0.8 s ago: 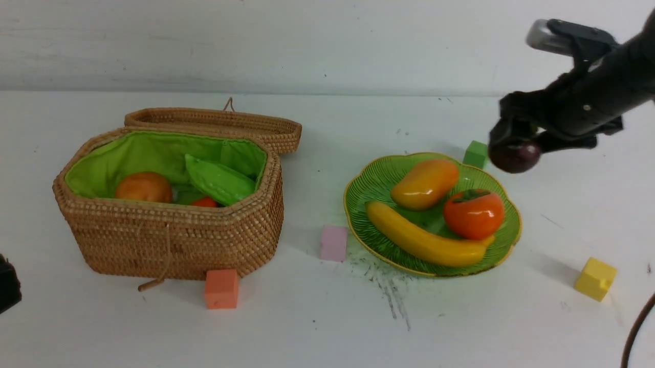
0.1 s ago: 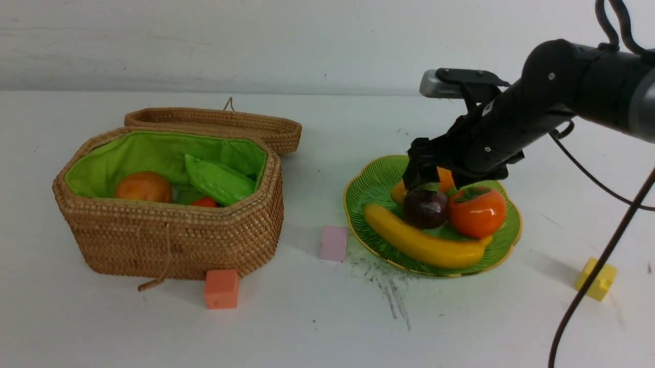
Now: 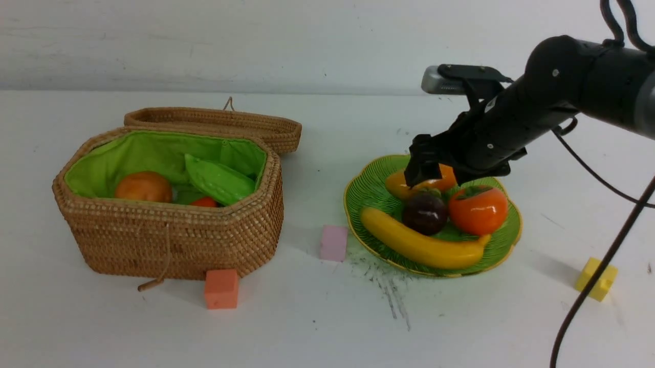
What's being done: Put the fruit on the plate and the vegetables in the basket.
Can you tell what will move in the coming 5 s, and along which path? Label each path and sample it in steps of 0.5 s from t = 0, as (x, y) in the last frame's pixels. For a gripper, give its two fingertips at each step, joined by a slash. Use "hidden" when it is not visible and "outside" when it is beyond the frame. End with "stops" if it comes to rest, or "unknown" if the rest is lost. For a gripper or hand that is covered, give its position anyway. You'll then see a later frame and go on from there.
robot's left gripper: outside outside (35, 364)/(35, 364) outside outside outside outside outside outside outside outside
robot's right gripper: (410, 178)/(455, 175) (545, 142)/(564, 139) outside outside outside outside stops

